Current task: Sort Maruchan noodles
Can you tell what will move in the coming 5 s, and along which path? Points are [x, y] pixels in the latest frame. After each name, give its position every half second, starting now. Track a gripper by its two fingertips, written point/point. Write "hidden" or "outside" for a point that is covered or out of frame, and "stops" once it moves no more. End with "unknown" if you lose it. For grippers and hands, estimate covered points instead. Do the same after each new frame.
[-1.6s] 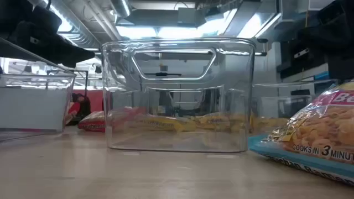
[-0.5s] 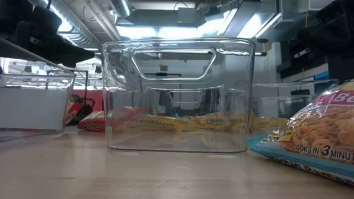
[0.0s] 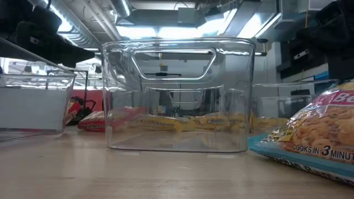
robot's left gripper: [92, 54]/[92, 54] [95, 56]/[95, 56] [83, 12]/[83, 12] [87, 2]/[87, 2] [90, 9]/[90, 9] stops
robot's right gripper: [299, 34]/[297, 35] [279, 38]/[278, 39] [278, 17]/[278, 19] [282, 4]/[281, 6] [267, 7]/[268, 7] [255, 22]/[256, 22] [263, 67]/[264, 67] [266, 92]/[267, 92] [262, 114]/[264, 114] [264, 115]/[272, 115] [266, 118]/[275, 118]

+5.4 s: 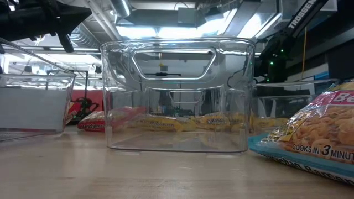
yellow Maruchan ramen packet: [269, 124] [269, 124] [269, 124] [269, 124] [269, 124] [269, 124] [269, 124] [269, 124] [268, 123] [266, 109] [265, 95]
robot's right gripper: [267, 118]/[275, 118] [266, 122]/[274, 121] [268, 122]/[269, 122] [266, 122]/[266, 122] [255, 109]/[255, 109] [252, 105]/[254, 105] [260, 113]/[268, 114] [264, 124]/[273, 125] [267, 123]/[267, 123] [260, 104]/[260, 104] [251, 84]/[251, 84]

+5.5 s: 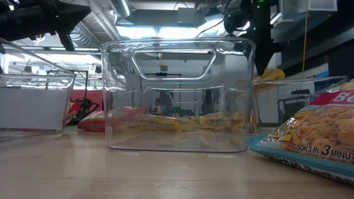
yellow Maruchan ramen packet: [264, 81] [274, 78] [279, 90] [281, 104] [282, 114] [284, 123] stops
robot's right gripper: [260, 75]/[260, 75] [274, 68]/[274, 68] [282, 82]/[282, 82] [275, 91]/[276, 91] [274, 92]/[280, 91] [276, 85]/[284, 87] [223, 81]/[227, 84] [175, 37]/[178, 42] [242, 88]/[246, 88] [279, 64]/[284, 64] [283, 90]/[288, 90]

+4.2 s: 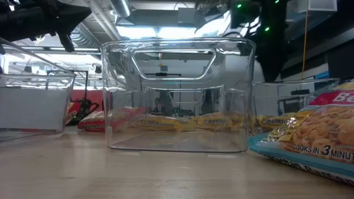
yellow Maruchan ramen packet: [284, 123] [284, 123] [284, 123] [284, 123] [284, 123] [283, 120] [282, 115] [280, 113] stops
robot's left gripper: [90, 10]/[90, 10] [91, 12]/[91, 12] [91, 11]/[91, 11] [91, 11]/[91, 11] [91, 11]/[91, 11] [91, 11]/[91, 11] [92, 14]/[92, 14] outside outside outside [134, 6]/[134, 6]
robot's right gripper: [269, 83]/[273, 82] [294, 63]/[299, 64] [286, 102]/[291, 102] [282, 114]/[287, 112] [285, 116]/[291, 115] [289, 116]/[289, 116] [285, 86]/[285, 86] [265, 47]/[265, 47] [266, 46]/[266, 46] [220, 51]/[221, 51] [213, 86]/[217, 87]

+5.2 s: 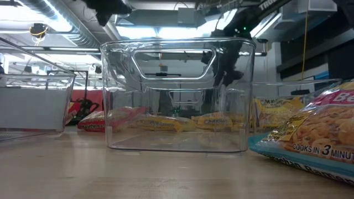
yellow Maruchan ramen packet: [211, 122] [211, 122] [211, 122] [214, 119] [222, 95] [244, 66] [271, 55] [282, 61] [289, 73] [286, 78] [287, 87]
robot's left gripper: [129, 12]/[129, 12] [114, 26]/[114, 26] [111, 17]/[111, 17] [111, 16]/[111, 16] [111, 17]/[111, 17] [111, 17]/[111, 17] [111, 17]/[111, 17] [111, 17]/[111, 17] [111, 17]/[111, 17] [112, 20]/[112, 20] [114, 19]/[114, 19]
robot's right gripper: [214, 90]/[220, 93] [217, 114]/[225, 116] [215, 121]/[223, 123] [219, 120]/[219, 120] [223, 85]/[223, 85] [246, 52]/[246, 52] [275, 42]/[275, 42] [279, 45]/[279, 45] [293, 60]/[293, 60] [290, 67]/[290, 67] [287, 69]/[287, 69]

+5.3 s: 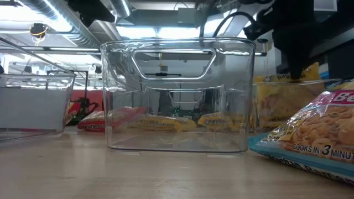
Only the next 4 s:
yellow Maruchan ramen packet: [289, 93] [289, 99] [289, 104] [288, 106] [289, 121] stops
robot's right gripper: [296, 79]/[296, 79] [296, 83]/[296, 83] [297, 84]/[297, 84] [296, 84]/[295, 84] [297, 83]/[297, 81] [298, 82]/[300, 78] [308, 41]/[312, 44] [284, 74]/[289, 81] [278, 98]/[281, 98]

